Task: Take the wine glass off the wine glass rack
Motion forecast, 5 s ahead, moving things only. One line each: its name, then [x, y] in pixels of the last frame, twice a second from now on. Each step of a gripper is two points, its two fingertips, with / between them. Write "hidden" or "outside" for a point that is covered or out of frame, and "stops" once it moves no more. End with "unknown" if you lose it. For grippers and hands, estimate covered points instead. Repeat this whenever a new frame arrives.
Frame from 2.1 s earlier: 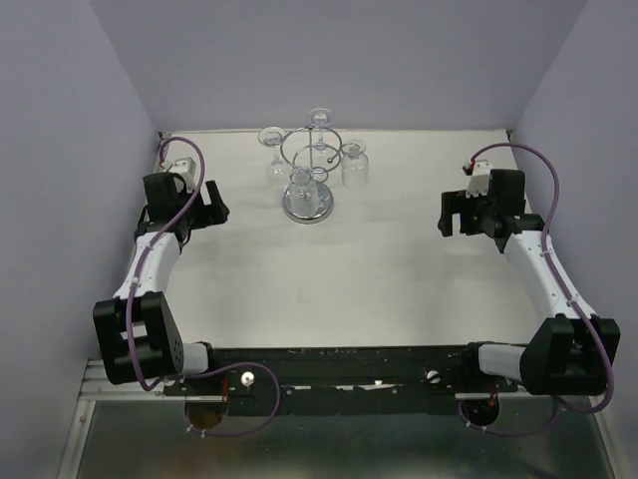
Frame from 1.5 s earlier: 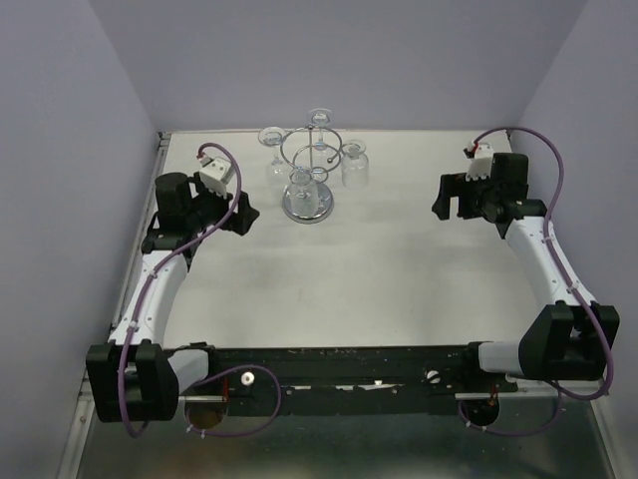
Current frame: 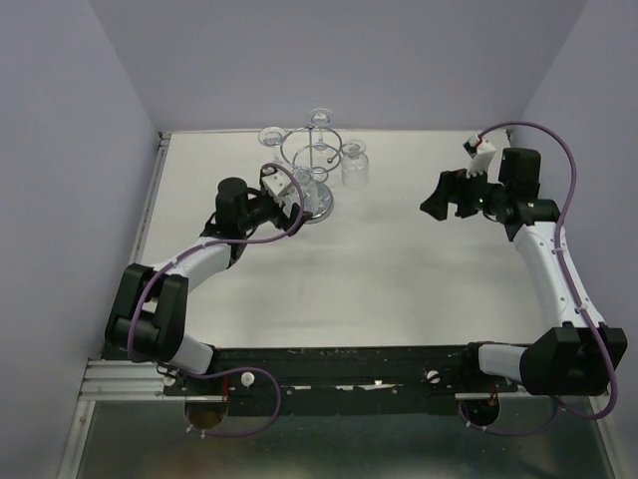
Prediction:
short-stemmed clear wine glass: [302, 192] [302, 192] [302, 192] [302, 190] [301, 187] [299, 194] [283, 198] [272, 209] [270, 235] [269, 258] [270, 258]
robot's left gripper: [294, 190]/[312, 212] [298, 183]/[318, 203] [300, 185]/[319, 202] [299, 184]/[317, 199] [296, 183]/[315, 198] [292, 196]/[311, 212] [281, 201]/[301, 218] [253, 195]/[273, 198] [272, 230]/[282, 224] [277, 271]/[282, 254] [282, 262]/[281, 237]
robot's right gripper: [423, 205]/[449, 198] [422, 210]/[447, 203] [420, 216]/[445, 210] [420, 216]/[445, 210] [419, 217]/[444, 211] [419, 220]/[444, 214] [422, 222]/[446, 211] [383, 228]/[398, 200] [357, 219]/[368, 190] [328, 242]/[338, 213] [307, 255]/[318, 239]

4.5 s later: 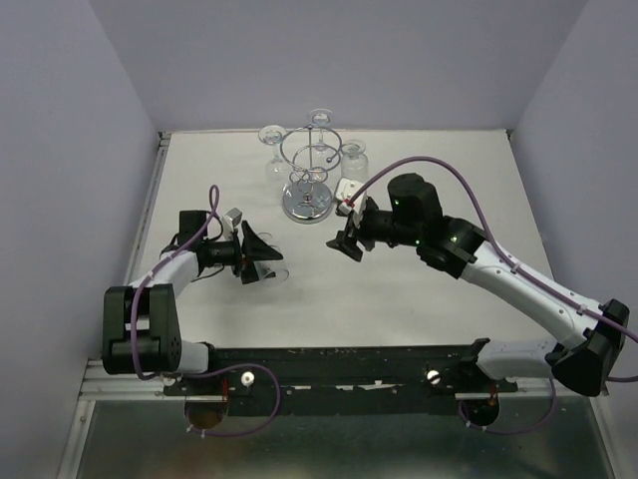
short-stemmed clear wine glass: [269, 258] [270, 258] [270, 258] [258, 258] [255, 258] [254, 257] [252, 258] [256, 263] [296, 256] [375, 227] [448, 197]
robot's left gripper: [276, 270]/[282, 254] [282, 262]/[281, 237] [281, 265]/[280, 239] [271, 267]/[268, 241] [269, 266]/[265, 240] [268, 264]/[264, 238] [267, 264]/[264, 238] [258, 272]/[252, 241] [245, 277]/[244, 247] [225, 266]/[232, 239] [213, 259]/[226, 235]
robot's right gripper: [328, 241]/[338, 213] [308, 255]/[319, 238] [287, 252]/[298, 240] [277, 249]/[286, 242] [267, 251]/[272, 247] [263, 250]/[267, 246] [263, 249]/[266, 246] [260, 258]/[261, 256] [294, 262]/[295, 261] [383, 225]/[384, 224] [464, 198]/[465, 197]

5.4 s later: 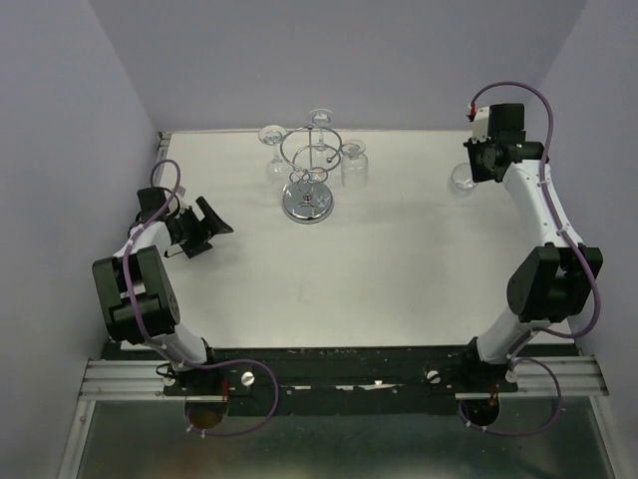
short-stemmed clear wine glass: [463, 180] [475, 181] [475, 185] [475, 189] [476, 193] hidden hidden [476, 193] stops
robot's left gripper: [212, 246]/[231, 229] [203, 243]/[227, 241] [209, 238]/[235, 239] [213, 240]/[238, 242] [214, 230]/[240, 232] [198, 210]/[228, 210] [203, 188]/[233, 199] [209, 207]/[236, 218] stops
robot's right gripper: [478, 175]/[479, 175] [488, 175]/[489, 175] [491, 186]/[492, 186] [489, 188]/[491, 188] [483, 172]/[510, 170] [448, 144]/[473, 132] [391, 187]/[404, 162] [359, 181]/[370, 155] [346, 178]/[358, 154] [344, 180]/[355, 158] [346, 180]/[355, 163]

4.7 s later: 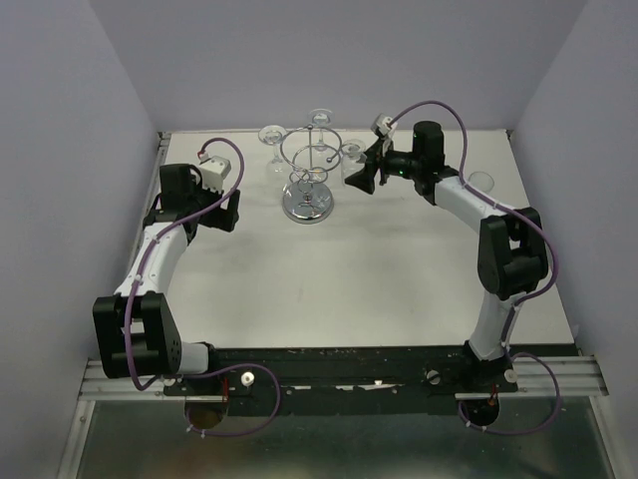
short-stemmed clear wine glass: [354, 165] [355, 165] [356, 166] [357, 164] [359, 162] [381, 160] [392, 182] [395, 219] [394, 248] [392, 259] [393, 259]
robot's left gripper: [210, 207]/[238, 216] [209, 204]/[237, 214] [209, 204]/[237, 214] [210, 205]/[237, 214] [210, 204]/[238, 213] [208, 204]/[235, 215] [231, 207]/[253, 231] [267, 207]/[280, 229] [320, 224]/[323, 234] [358, 229]/[358, 238] [376, 237]/[376, 245]
robot's right gripper: [345, 181]/[355, 161] [347, 181]/[356, 163] [348, 183]/[358, 164] [347, 179]/[357, 161] [349, 178]/[360, 160] [366, 180]/[379, 162] [391, 184]/[409, 168] [389, 239]/[401, 224] [388, 268]/[397, 255] [385, 275]/[392, 264] [386, 278]/[393, 266]

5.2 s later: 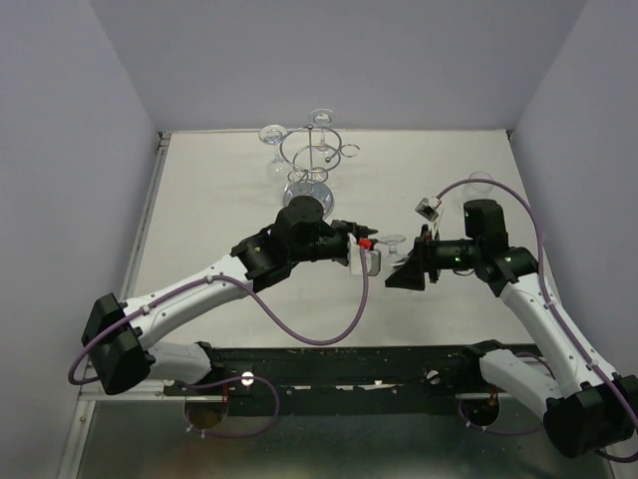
short-stemmed clear wine glass: [394, 261] [395, 261] [395, 261] [370, 269] [341, 285] [326, 287] [318, 278] [311, 271] [308, 269] [341, 253] [406, 234]
robot's left gripper: [378, 233]/[378, 242] [385, 238]/[384, 247] [386, 243]/[386, 243] [371, 257]/[371, 257] [327, 272]/[327, 272] [309, 288]/[309, 288] [304, 280]/[304, 280] [297, 270]/[297, 270] [285, 262]/[298, 267] [275, 254]/[295, 264] [270, 251]/[291, 261]
robot's right gripper: [386, 280]/[393, 269] [387, 280]/[394, 269] [387, 280]/[394, 269] [386, 283]/[396, 267] [389, 271]/[402, 249] [371, 266]/[376, 238] [342, 288]/[339, 271] [321, 267]/[322, 255] [318, 257]/[318, 257] [342, 243]/[342, 243] [421, 222]/[421, 222]

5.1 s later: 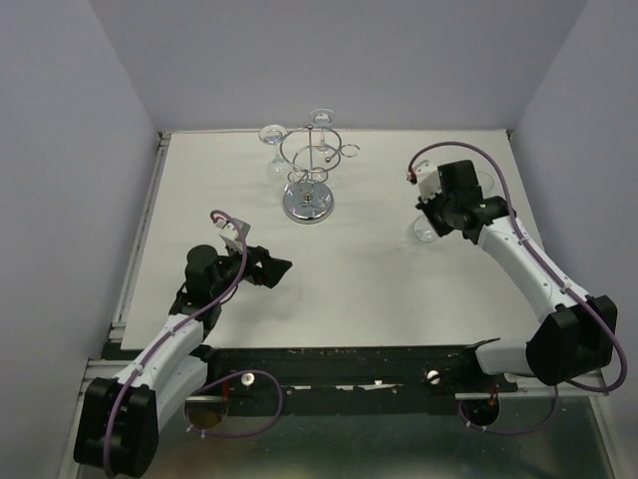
short-stemmed clear wine glass: [424, 231] [476, 228] [482, 227] [487, 218] [486, 211] stops
robot's left gripper: [269, 252]/[290, 261] [264, 252]/[286, 259] [238, 243]/[260, 243] [230, 244]/[253, 244] [221, 245]/[244, 242] [217, 245]/[240, 241] [216, 241]/[239, 237] [215, 217]/[239, 221] [209, 157]/[232, 172] [257, 151]/[269, 165] [262, 152]/[274, 165]
robot's right gripper: [438, 222]/[438, 222] [492, 221]/[492, 221] [499, 220]/[499, 220] [504, 214]/[504, 214] [502, 206]/[502, 206] [496, 199]/[505, 199] [487, 185]/[516, 188] [469, 159]/[497, 158] [409, 147]/[435, 133] [401, 147]/[426, 138] [403, 151]/[428, 142]

